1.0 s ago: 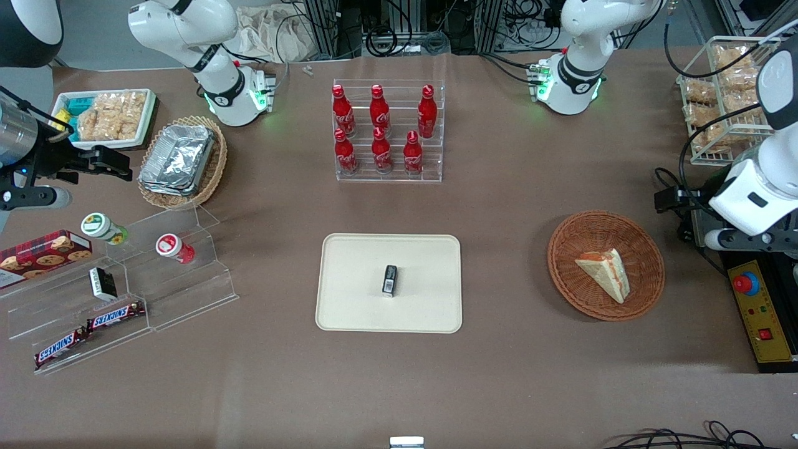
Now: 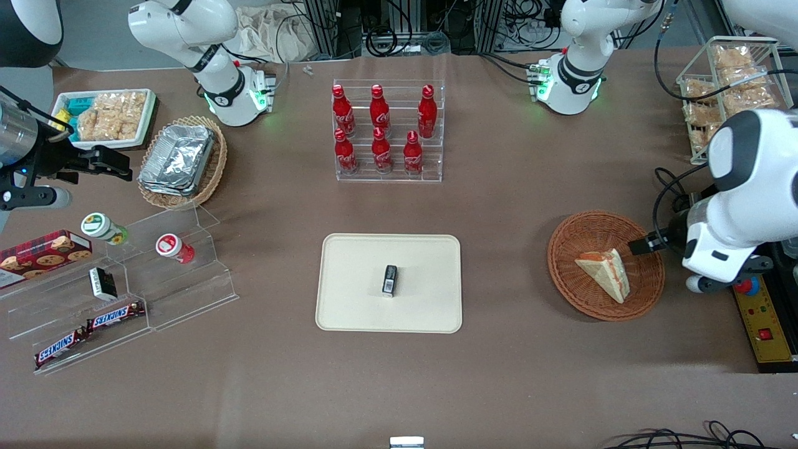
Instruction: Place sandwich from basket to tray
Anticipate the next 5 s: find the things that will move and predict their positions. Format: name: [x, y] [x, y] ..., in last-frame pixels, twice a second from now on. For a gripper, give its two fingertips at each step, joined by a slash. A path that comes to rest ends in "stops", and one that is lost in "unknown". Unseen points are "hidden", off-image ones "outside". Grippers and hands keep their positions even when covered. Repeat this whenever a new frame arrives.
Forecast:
triangular sandwich: [605, 273] [605, 273] [605, 273] [605, 273] [609, 272] [617, 271] [629, 267] [635, 257] [612, 256] hidden hidden
gripper: [635, 252]/[675, 237] [630, 269]/[655, 243] [620, 278]/[640, 250] [614, 278]/[634, 251] [606, 274]/[626, 250] [611, 270]/[619, 260] [633, 267]/[637, 261] [646, 256]/[652, 250] [579, 249]/[587, 246] [482, 264]/[490, 263] [445, 270]/[452, 270]

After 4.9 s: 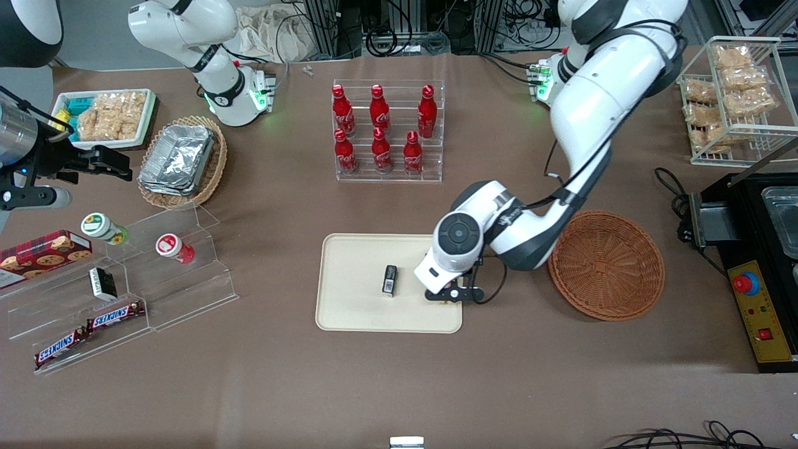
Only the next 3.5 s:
gripper: [448, 269]/[456, 269] [435, 273]/[452, 272] [439, 277]/[475, 275] [507, 267]/[548, 258] [552, 235]/[595, 220] [607, 235]/[647, 213] [638, 236]/[673, 210] [654, 236]/[693, 217]

